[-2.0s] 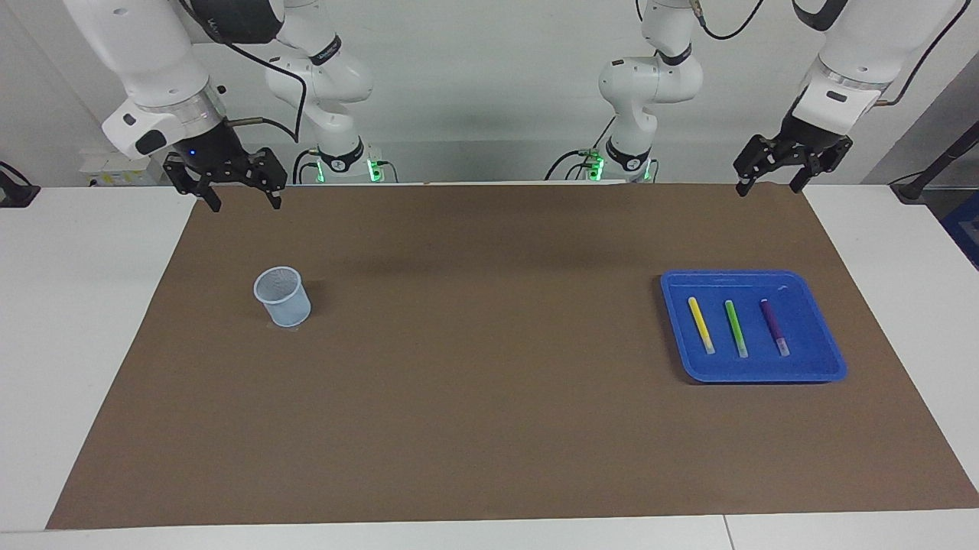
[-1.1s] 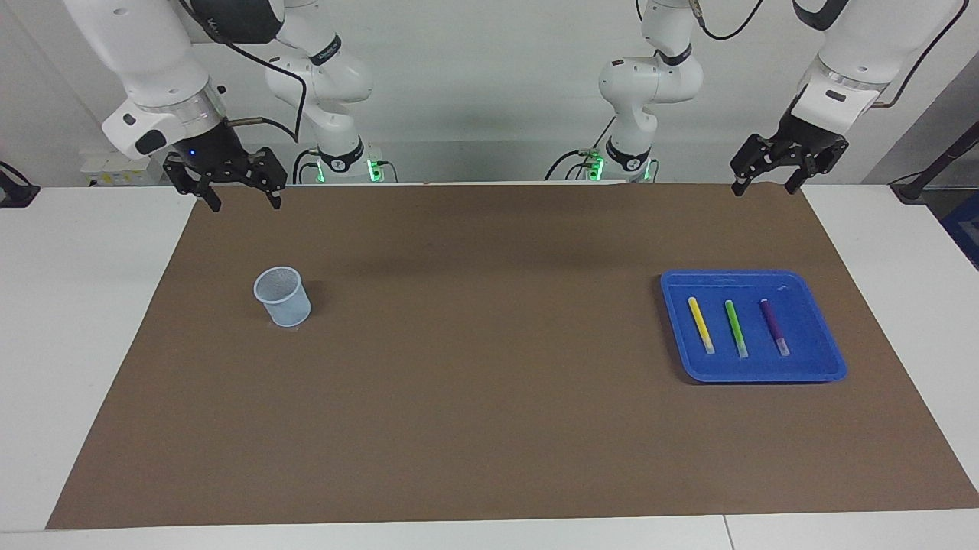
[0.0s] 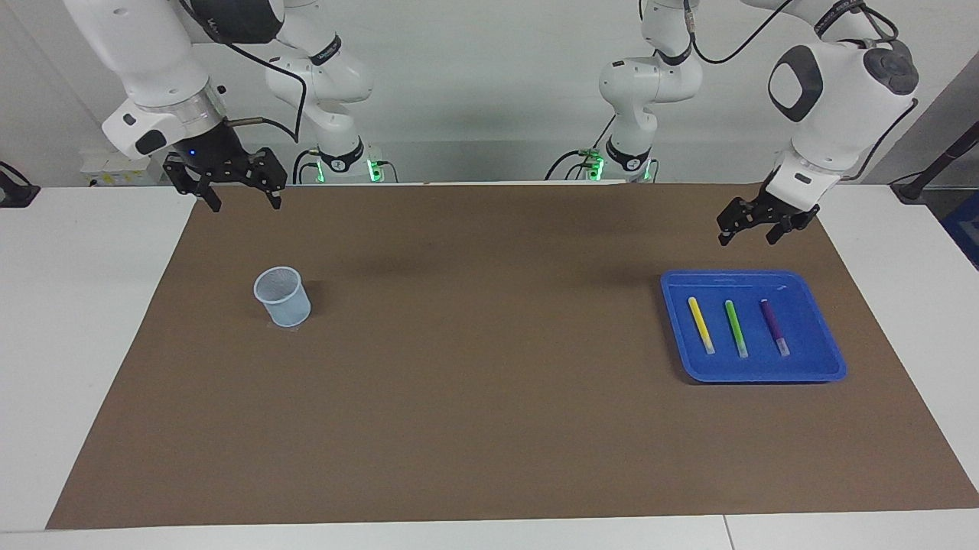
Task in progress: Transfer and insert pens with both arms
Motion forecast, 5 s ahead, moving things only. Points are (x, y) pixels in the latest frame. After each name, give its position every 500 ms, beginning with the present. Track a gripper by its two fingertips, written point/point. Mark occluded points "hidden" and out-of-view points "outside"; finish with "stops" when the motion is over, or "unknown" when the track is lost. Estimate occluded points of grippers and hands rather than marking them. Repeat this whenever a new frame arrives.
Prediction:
yellow pen: (701, 325) (701, 325) (701, 325) (701, 325) (701, 325) (702, 325) (705, 325) (707, 325) (714, 313) (703, 295) (676, 282)
robot's left gripper: (724, 243)/(768, 242) (715, 280)/(757, 279) (709, 308)/(749, 306) (702, 328)/(739, 328) (695, 334)/(731, 333) (695, 336)/(726, 336) (701, 340)/(717, 340) (705, 340)/(712, 340) (709, 330)/(716, 330) (711, 307)/(717, 305) (685, 299)/(686, 294)
robot's right gripper: (219, 207)/(275, 205) (219, 207)/(275, 205) (219, 207)/(275, 205) (219, 207)/(275, 205) (219, 207)/(275, 205) (219, 207)/(275, 205) (219, 207)/(275, 205) (219, 207)/(275, 205) (219, 207)/(275, 205) (222, 207)/(279, 204) (254, 205)/(311, 198)

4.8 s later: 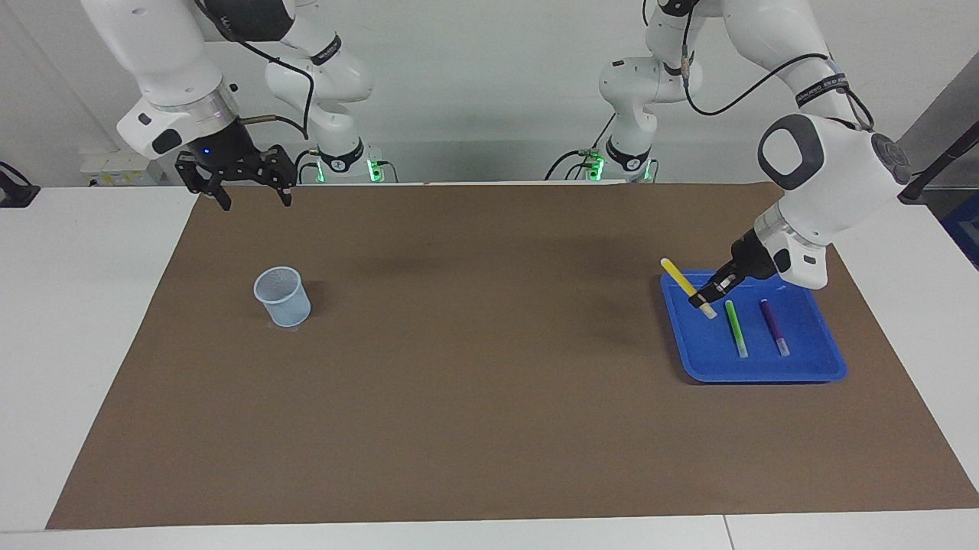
yellow pen: (688, 287) (662, 276) (631, 242) (604, 215) (587, 203) stops
robot's left gripper: (695, 304)/(698, 300) (671, 291)/(670, 285) (635, 255)/(634, 248) (612, 227)/(610, 219) (595, 215)/(594, 207) (595, 213)/(594, 205) (594, 213)/(593, 205) (594, 211)/(593, 203) (594, 210)/(593, 203) (595, 209)/(593, 202) (598, 213)/(594, 192)
robot's right gripper: (231, 206)/(287, 202) (293, 206)/(347, 192) (372, 214)/(421, 195) (462, 204)/(507, 186) (533, 179)/(577, 162) (557, 193)/(593, 180) (567, 200)/(594, 190) (571, 200)/(590, 193) (575, 199)/(586, 196) stops

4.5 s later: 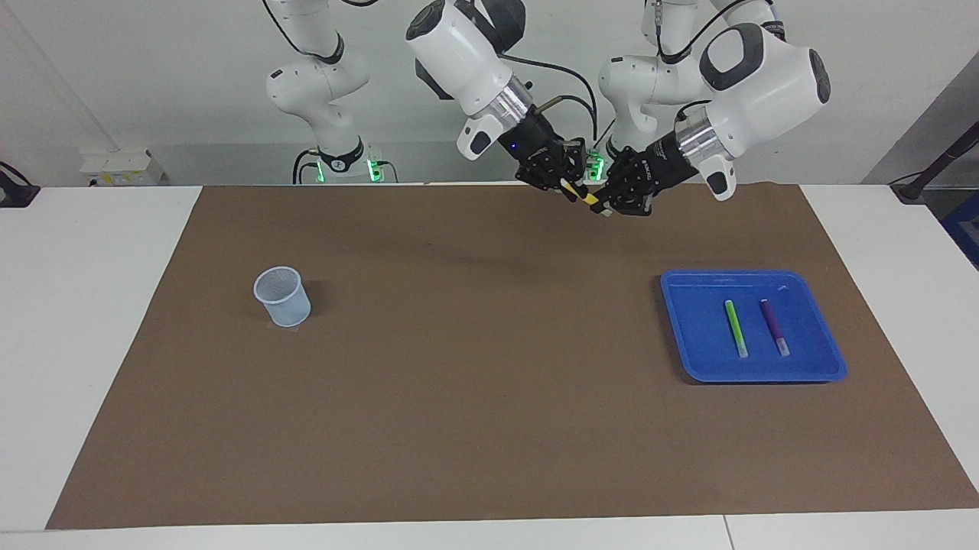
yellow pen: (586, 197) (584, 198) (548, 210) (497, 225) (384, 247) (304, 259) (267, 274) (272, 279) (280, 293) (285, 306) (284, 307)
robot's left gripper: (595, 209)/(593, 202) (598, 213)/(594, 192) (607, 213)/(609, 195) (652, 213)/(665, 205) (708, 224)/(729, 223) (738, 242)/(758, 243) (745, 275)/(764, 276) (744, 301)/(767, 301) (743, 323)/(765, 323) (739, 338)/(760, 338) (736, 342)/(757, 341)
robot's right gripper: (577, 199)/(585, 196) (575, 200)/(583, 197) (552, 212)/(560, 210) (493, 231)/(502, 227) (379, 255)/(388, 250) (303, 260)/(312, 255) (260, 287)/(268, 281) (273, 282)/(281, 277) (267, 281)/(277, 275) (269, 285)/(299, 267) (305, 282)/(341, 259)

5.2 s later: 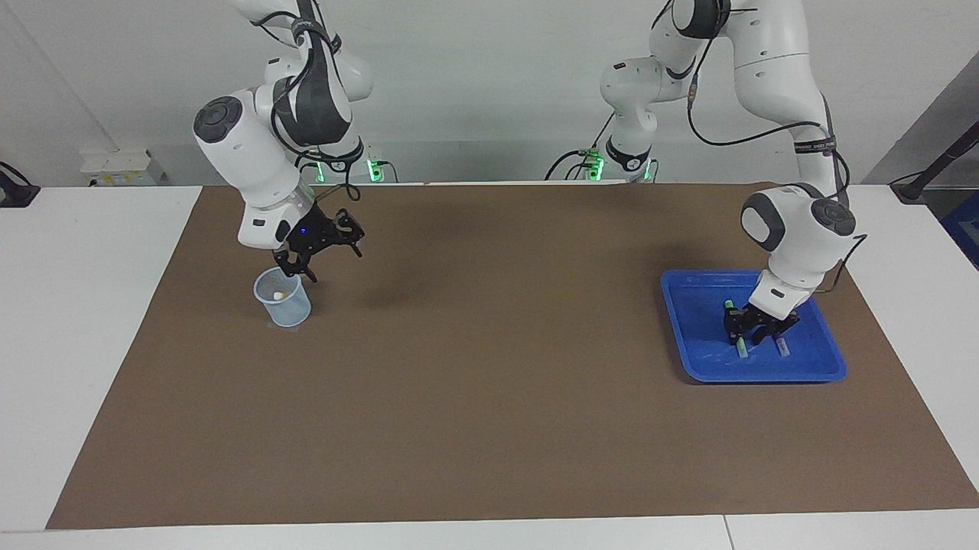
green pen: (736, 328) (738, 324) (740, 319) (737, 292) (701, 265) (669, 251) (646, 234) (632, 218) (624, 215) stops
robot's left gripper: (734, 343)/(755, 343) (739, 344)/(746, 344) (738, 336)/(746, 336) (746, 310)/(753, 309) (707, 281)/(710, 278) (675, 269)/(674, 263) (650, 249)/(648, 242) (644, 234)/(643, 227) (632, 230)/(631, 224) stops
robot's right gripper: (318, 278)/(359, 255) (380, 259)/(422, 247) (421, 246)/(459, 244) (438, 244)/(474, 244) (480, 231)/(514, 225) (545, 207)/(572, 200) (583, 212)/(610, 203) (607, 215)/(636, 205) (617, 207)/(645, 196) (612, 214)/(640, 202) (621, 213)/(633, 208)

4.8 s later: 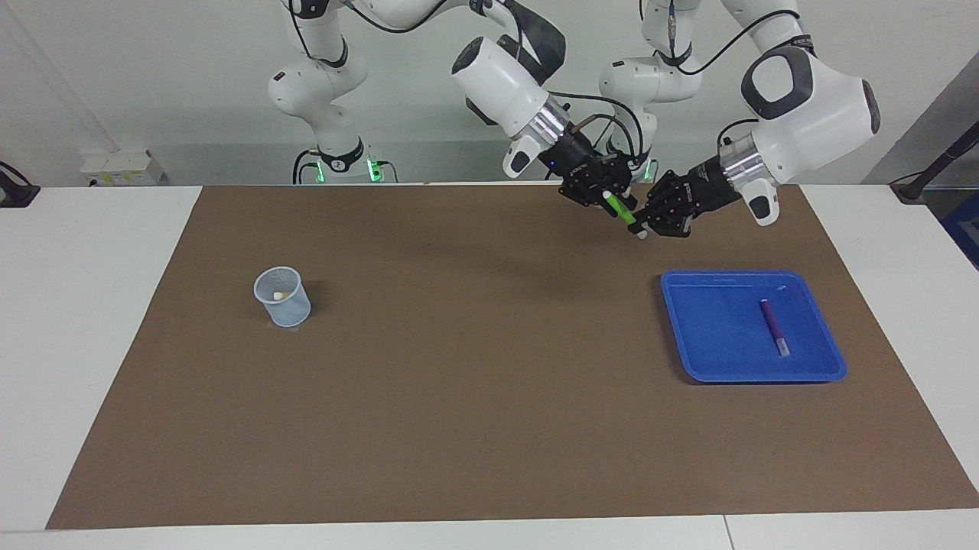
green pen: (624, 215) (624, 215) (624, 215) (624, 215) (624, 215) (623, 216) (617, 222) (582, 237) (509, 255) (375, 275) (296, 284)
robot's left gripper: (632, 230)/(632, 223) (633, 230)/(632, 223) (632, 229)/(632, 222) (632, 230)/(632, 223) (633, 230)/(632, 223) (634, 228)/(633, 222) (637, 222)/(636, 214) (640, 222)/(639, 211) (673, 226)/(679, 221) (726, 230)/(737, 228) (757, 258)/(772, 258)
robot's right gripper: (618, 214)/(636, 207) (620, 214)/(633, 209) (616, 217)/(632, 210) (618, 216)/(630, 212) (619, 217)/(628, 213) (619, 215)/(628, 212) (611, 224)/(620, 220) (579, 241)/(589, 237) (503, 259)/(514, 254) (361, 279)/(371, 273) (279, 287)/(289, 281)

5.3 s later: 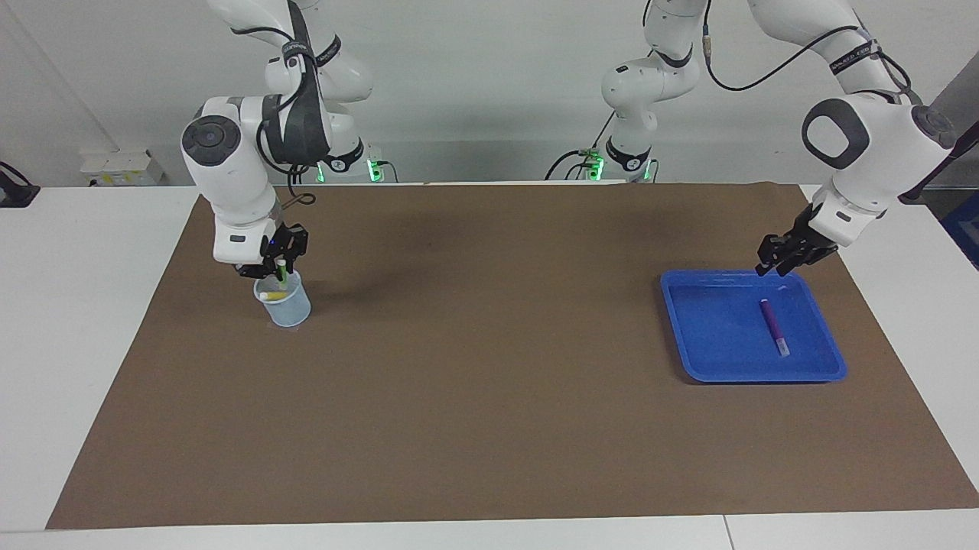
purple pen: (774, 327) (774, 327) (774, 327) (774, 327) (774, 327) (774, 326) (775, 324) (771, 317) (745, 298) (710, 278) (696, 270)
robot's left gripper: (761, 273)/(781, 273) (776, 301)/(797, 302) (774, 326)/(796, 327) (779, 333)/(802, 335) (776, 340)/(799, 342) (779, 345)/(793, 346) (782, 345)/(789, 346) (777, 337)/(784, 337) (753, 318)/(759, 316) (717, 297)/(719, 293) (701, 286)/(701, 279)
robot's right gripper: (279, 277)/(289, 271) (276, 283)/(285, 277) (262, 288)/(301, 267) (266, 287)/(308, 264) (262, 287)/(306, 263) (264, 276)/(309, 256) (331, 262)/(375, 248) (399, 254)/(438, 248) (446, 248)/(479, 247) (457, 243)/(494, 233) (458, 243)/(495, 230)

